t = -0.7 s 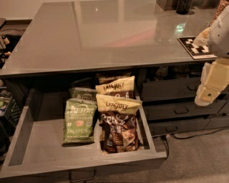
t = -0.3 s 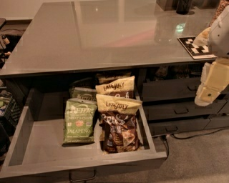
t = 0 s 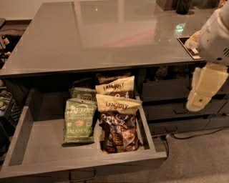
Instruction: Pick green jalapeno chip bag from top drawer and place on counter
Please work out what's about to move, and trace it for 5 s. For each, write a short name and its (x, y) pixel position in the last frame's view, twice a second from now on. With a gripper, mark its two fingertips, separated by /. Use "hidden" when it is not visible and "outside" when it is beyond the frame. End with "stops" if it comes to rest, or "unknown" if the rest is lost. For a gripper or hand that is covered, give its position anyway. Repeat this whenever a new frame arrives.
robot gripper: (192, 109)/(187, 46) (170, 118)/(161, 51) (162, 121)/(151, 53) (134, 122)/(130, 62) (117, 125)/(116, 68) (105, 127)/(106, 73) (90, 126)/(93, 77) (84, 127)/(87, 80) (79, 126)/(83, 81) (73, 124)/(78, 82) (73, 120)/(79, 83)

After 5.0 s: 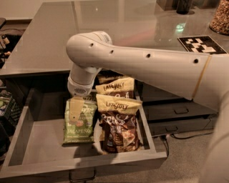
green jalapeno chip bag: (80, 122) (80, 122) (80, 122) (80, 122) (80, 122) (80, 124) (79, 130) (79, 129) (78, 130) (77, 130) (73, 122)
robot gripper: (73, 120)/(79, 83) (75, 120)/(79, 85) (76, 119)/(80, 86) (76, 123)/(80, 91) (76, 128)/(80, 95) (76, 123)/(79, 102) (77, 115)/(78, 111) (77, 115)/(78, 112) (76, 116)/(77, 112) (74, 116)/(75, 112) (70, 111)/(72, 108)

